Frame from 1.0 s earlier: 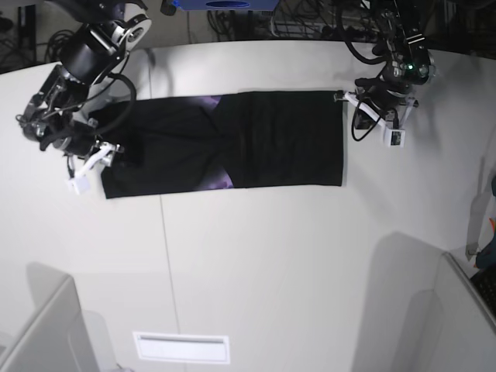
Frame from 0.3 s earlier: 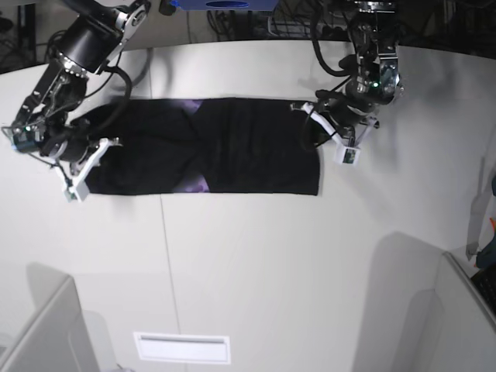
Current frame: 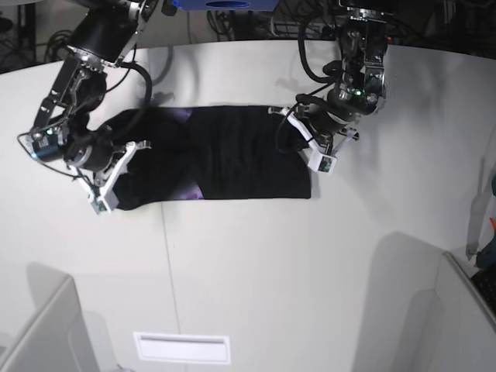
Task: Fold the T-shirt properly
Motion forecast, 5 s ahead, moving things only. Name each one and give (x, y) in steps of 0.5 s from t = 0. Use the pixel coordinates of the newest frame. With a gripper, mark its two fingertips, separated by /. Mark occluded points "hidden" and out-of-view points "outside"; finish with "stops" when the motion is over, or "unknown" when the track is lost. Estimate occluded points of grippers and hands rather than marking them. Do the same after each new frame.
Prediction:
black T-shirt with orange and purple print: (208, 153) (229, 156) (244, 157) (246, 157) (246, 157) (246, 157) (248, 156) stops
robot's left gripper: (287, 148)/(287, 148) (288, 139)/(288, 139) (292, 139)/(292, 139) (297, 131)/(297, 131) (336, 115)/(336, 115) (346, 97)/(346, 97) (357, 99)/(357, 99) (370, 101)/(369, 101) (360, 110)/(360, 110) (360, 164)/(330, 164) (316, 152)/(287, 160)
robot's right gripper: (139, 175)/(136, 176) (205, 185)/(202, 186) (252, 189)/(248, 190) (242, 183)/(239, 184) (244, 182)/(240, 182) (244, 183)/(241, 183) (266, 172)/(253, 172) (308, 162)/(289, 167) (260, 173)/(260, 173) (229, 161)/(229, 161) (187, 168)/(187, 168)

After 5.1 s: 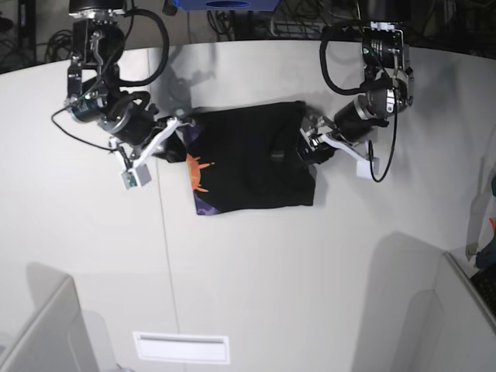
black T-shirt with orange and purple print: (251, 157) (251, 156) (242, 139) (235, 132) (228, 126) (223, 124) (218, 125) (218, 129) (219, 133) stops
robot's left gripper: (316, 155)/(288, 167) (289, 153)/(285, 154) (287, 148)/(282, 145) (265, 166)/(264, 160) (239, 162)/(239, 156) (232, 165)/(232, 159) (226, 167)/(226, 160) (226, 174)/(227, 164) (218, 218)/(218, 182) (307, 227)/(307, 227) (365, 122)/(365, 122)
robot's right gripper: (181, 166)/(181, 166) (145, 162)/(145, 162) (125, 155)/(125, 155) (111, 138)/(111, 138) (118, 102)/(118, 102) (144, 108)/(143, 108) (144, 108)/(144, 108) (144, 108)/(144, 108) (144, 108)/(144, 108) (154, 93)/(154, 93) (111, 91)/(111, 91)

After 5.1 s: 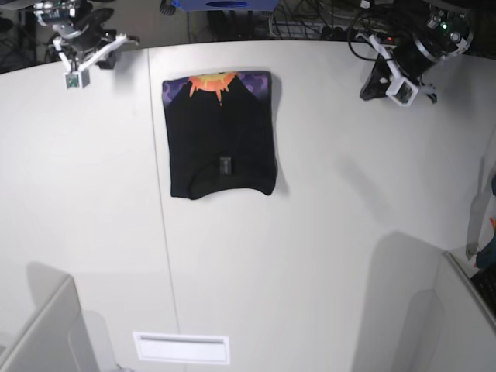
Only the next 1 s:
robot's left gripper: (363, 99)/(363, 99) (333, 1)/(333, 1) outside
robot's right gripper: (107, 74)/(107, 74) (93, 12)/(92, 12) outside

